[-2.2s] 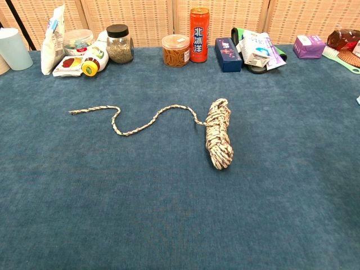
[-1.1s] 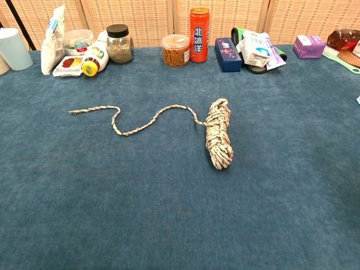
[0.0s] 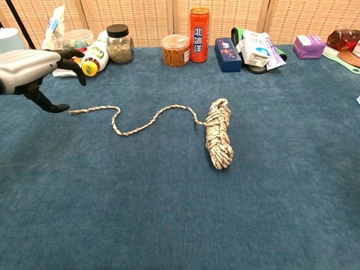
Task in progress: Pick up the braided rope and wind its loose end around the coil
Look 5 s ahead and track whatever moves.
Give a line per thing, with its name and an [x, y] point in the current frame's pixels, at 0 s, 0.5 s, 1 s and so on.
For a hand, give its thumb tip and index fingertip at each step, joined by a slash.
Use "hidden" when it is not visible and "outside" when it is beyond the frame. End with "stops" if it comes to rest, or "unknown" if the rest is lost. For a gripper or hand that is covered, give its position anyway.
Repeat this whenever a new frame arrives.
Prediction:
left robot hand: [69, 107]/[84, 84] [92, 106]/[104, 90] [107, 111]/[116, 98] [112, 111]/[120, 103] [114, 113]/[121, 106] [116, 114]/[122, 108] [117, 115]/[123, 109] [116, 114]/[119, 110] [106, 102]/[109, 99] [76, 78]/[79, 75] [38, 43]/[42, 40]

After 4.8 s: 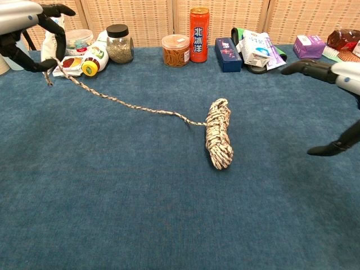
coiled braided rope: [208, 125] [207, 123] [207, 123] [209, 121] [213, 113] [213, 114] [213, 114] [211, 109] [210, 106] [195, 115] [185, 123]
left robot hand: [55, 62]/[59, 60] [11, 13]/[16, 11] [15, 1]/[19, 0] [10, 1]/[15, 0] [14, 4]/[19, 2] [19, 6]/[24, 4] [12, 2]/[18, 1] [11, 2]/[16, 1] [17, 0]/[22, 0] outside outside
right robot hand: [308, 152]/[282, 72] [239, 145]/[220, 73] [204, 144]/[198, 75] [219, 152]/[213, 88] [255, 132]/[242, 72] [248, 131]/[235, 79] [245, 134]/[237, 103] [236, 125]/[234, 107] [233, 120]/[231, 104] [218, 129]/[211, 111] [210, 137]/[200, 117]

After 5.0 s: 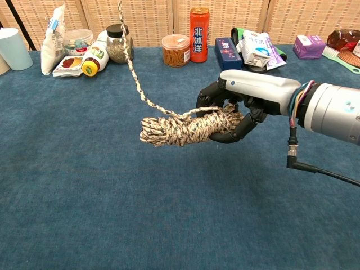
coiled braided rope: [185, 123] [176, 100] [181, 56] [200, 46] [216, 54] [224, 64] [223, 70] [215, 84] [203, 103] [182, 100] [160, 76]
left robot hand: outside outside [109, 17]/[112, 13] [98, 45]/[102, 42] [91, 61]/[96, 58] [96, 58]/[101, 55] [114, 34]/[119, 30] [134, 7]/[139, 2] outside outside [182, 8]/[187, 5]
right robot hand: [210, 137]/[200, 117] [202, 118]/[192, 94] [199, 75]/[196, 49] [210, 54]/[217, 38] [223, 60]/[234, 47] [232, 73]/[242, 59] [234, 84]/[244, 67] [225, 100]/[232, 81] [212, 116]/[214, 99] [194, 116]/[194, 97] [177, 97]/[178, 71]

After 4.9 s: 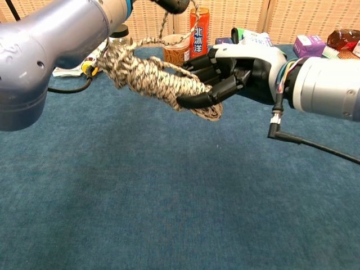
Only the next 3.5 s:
coiled braided rope: [159, 79] [162, 64] [168, 49] [191, 39] [217, 37] [226, 42] [226, 47] [225, 49]
left robot hand: [186, 3]/[192, 0] [164, 30]/[169, 25] [156, 55]/[159, 51] [143, 69]/[145, 65] [129, 73]/[132, 70] [127, 74]/[129, 71] [129, 75]/[133, 50] [130, 77]/[139, 20]
right robot hand: [177, 101]/[177, 74] [178, 80]/[182, 58] [181, 59]/[190, 44] [200, 45]/[211, 37] [224, 42]/[235, 35] [234, 45]/[245, 39] [234, 50]/[245, 43] [233, 52]/[245, 45]

